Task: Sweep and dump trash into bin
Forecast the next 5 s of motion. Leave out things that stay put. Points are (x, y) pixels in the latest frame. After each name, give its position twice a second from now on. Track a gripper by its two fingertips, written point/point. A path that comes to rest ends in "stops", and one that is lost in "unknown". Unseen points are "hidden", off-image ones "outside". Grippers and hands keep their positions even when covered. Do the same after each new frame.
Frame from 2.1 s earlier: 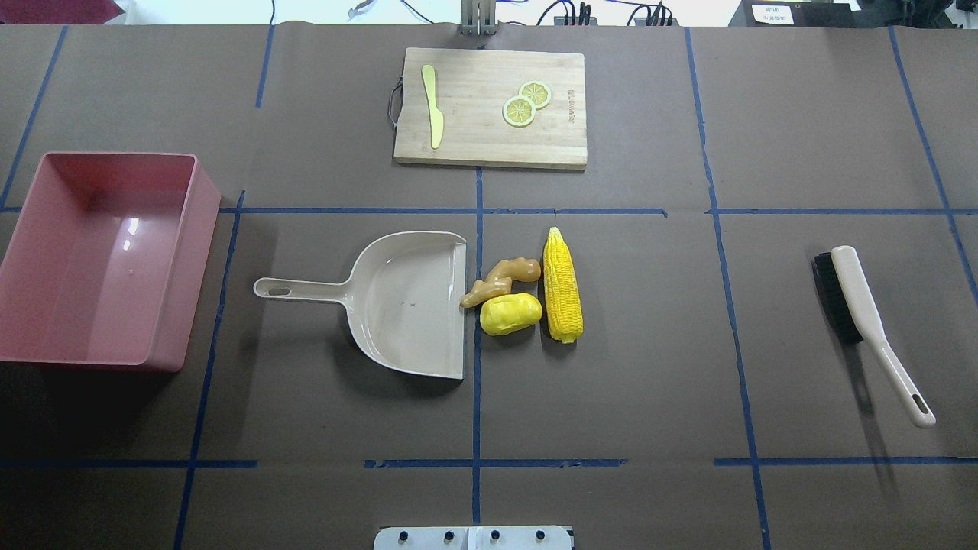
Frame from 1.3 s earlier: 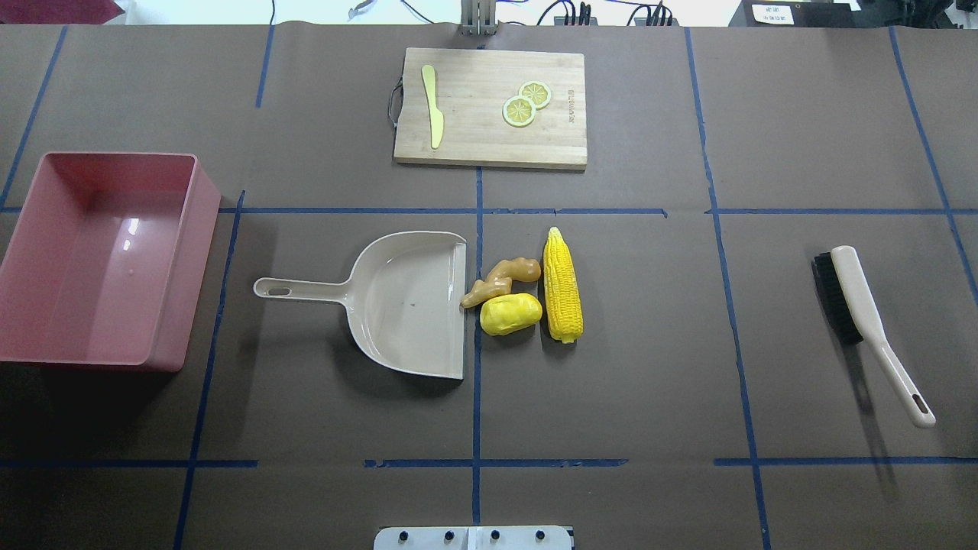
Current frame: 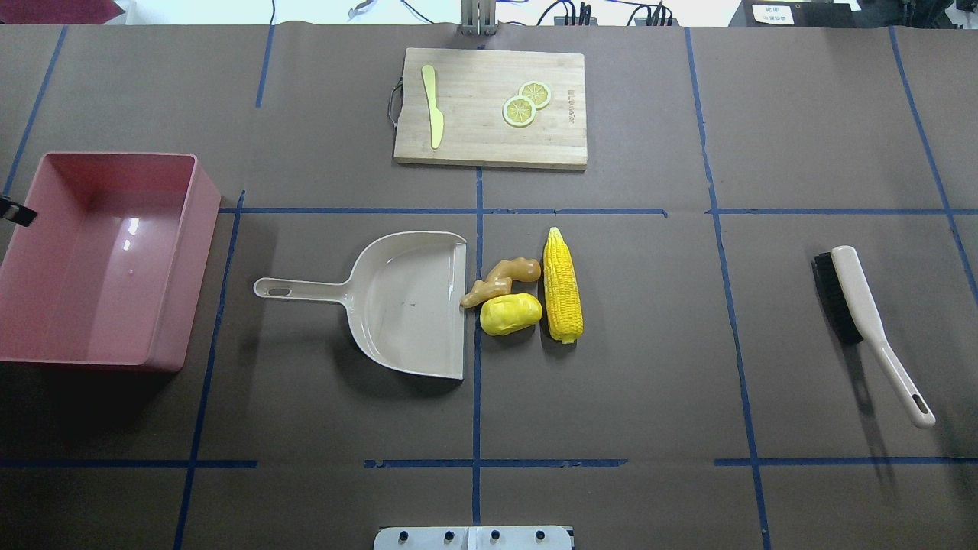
beige dustpan: (391, 302) (391, 302) (391, 302) (391, 302) (391, 302) (391, 302) (391, 302) (391, 302) (392, 297) (395, 285) (404, 276)
hand brush with black bristles: (865, 321) (865, 321) (865, 321) (865, 321) (861, 321) (832, 317) (780, 310) (728, 302) (685, 301) (654, 307) (629, 320)
robot's left gripper: (40, 194)/(71, 226) (182, 216)/(202, 257) (247, 229)/(268, 275) (261, 235)/(281, 281) (270, 241)/(290, 288) (292, 250)/(300, 304) (299, 263)/(296, 319) (316, 275)/(312, 327) (316, 276)/(314, 309) (317, 266)/(316, 286) (324, 261)/(323, 281)
robot's right gripper: outside (938, 310)/outside (898, 358)/(953, 353) (865, 379)/(919, 371) (867, 384)/(897, 381) (833, 380)/(849, 379) (783, 374)/(797, 372) (723, 364)/(738, 363) (675, 368)/(691, 367) (642, 371)/(658, 370) (630, 387)/(647, 386)

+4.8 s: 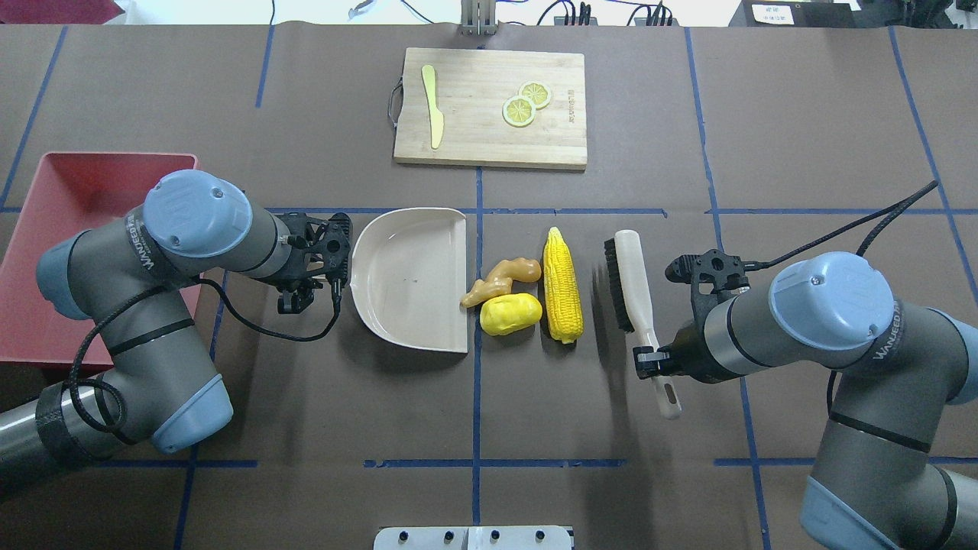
beige dustpan: (396, 278) (413, 276) (433, 283) (476, 288) (491, 286) (491, 284) (496, 272) (502, 260) (428, 238) (321, 212) (192, 182)
hand brush with black bristles: (637, 310) (619, 328) (601, 327) (577, 321) (554, 319) (546, 315) (580, 285) (616, 255) (703, 246) (811, 246) (883, 252)
toy ginger root: (501, 281) (504, 281) (508, 283) (495, 281) (481, 266) (481, 263) (484, 254) (487, 244) (413, 222) (308, 195) (185, 162)
yellow toy potato: (510, 315) (511, 316) (516, 321) (508, 326) (487, 317) (487, 313) (496, 302) (505, 291) (428, 270) (316, 245) (184, 215)
yellow corn cob: (562, 287) (562, 287) (562, 287) (541, 286) (519, 286) (517, 286) (525, 271) (534, 256) (461, 238) (356, 217) (229, 191)
robot's left gripper: (320, 262)/(319, 283) (332, 263)/(331, 283) (355, 268)/(354, 288) (391, 278)/(391, 298) (404, 279)/(404, 299) (410, 278)/(410, 298) (414, 277)/(416, 297) (421, 273)/(425, 292) (391, 252)/(396, 272) (257, 224)/(261, 246) (90, 183)/(91, 205)
robot's right gripper: (637, 381)/(653, 380) (623, 390)/(640, 389) (600, 389)/(617, 388) (576, 388)/(592, 387) (551, 384)/(568, 384) (540, 382)/(558, 381) (558, 355)/(576, 355) (595, 328)/(614, 330) (707, 290)/(725, 293) (829, 305)/(848, 305) (902, 327)/(920, 326)

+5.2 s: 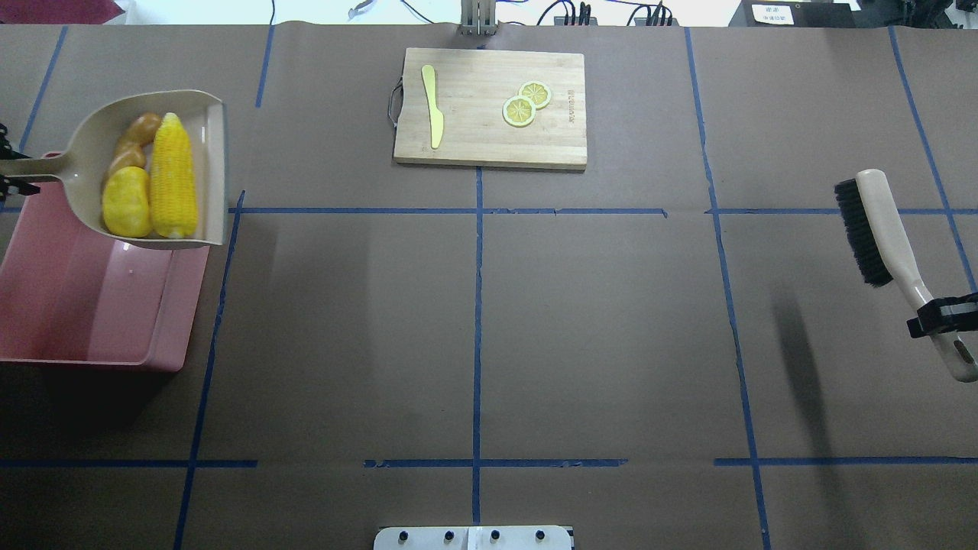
beige dustpan: (134, 168) (58, 157) (27, 167) (10, 179) (7, 183) (102, 199) (222, 219) (326, 249) (391, 303) (401, 312) (402, 313)
hand brush with black bristles: (894, 257) (899, 261) (901, 262) (902, 263) (900, 263) (900, 265) (900, 267) (900, 269) (900, 269) (900, 270) (902, 277)
toy ginger root: (131, 148) (45, 128) (16, 137) (47, 218) (97, 244) (107, 247) (107, 247) (107, 247) hidden hidden hidden
yellow toy potato: (127, 202) (35, 187) (8, 202) (64, 267) (60, 317) stops
yellow corn cob: (174, 179) (88, 168) (70, 186) (162, 241) (173, 246) (173, 246) (173, 246) (173, 246) hidden hidden (173, 246)
robot's left gripper: (33, 168)/(33, 190) outside outside outside outside outside (119, 142)/(113, 164) (263, 237)/(258, 257) (323, 281)/(319, 301) (327, 286)/(323, 306) (320, 247)/(311, 300)

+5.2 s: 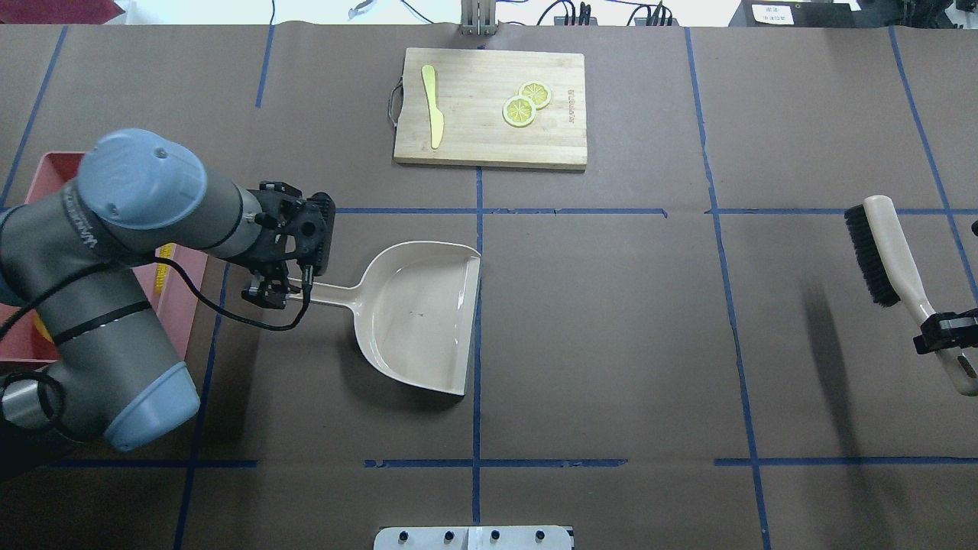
hand brush with black bristles: (903, 280) (894, 297) (887, 307) (885, 314) stops
robot's left gripper: (304, 229)/(295, 289) (167, 189)/(167, 251) (80, 174)/(86, 236) (65, 169)/(72, 230) (57, 163)/(64, 224) outside outside outside outside outside outside
robot's right gripper: (915, 346)/(934, 345) (909, 363)/(927, 362) (896, 367)/(912, 366) (897, 376)/(913, 375) (893, 377)/(919, 376) (893, 357)/(949, 355) (960, 318)/outside outside outside outside outside

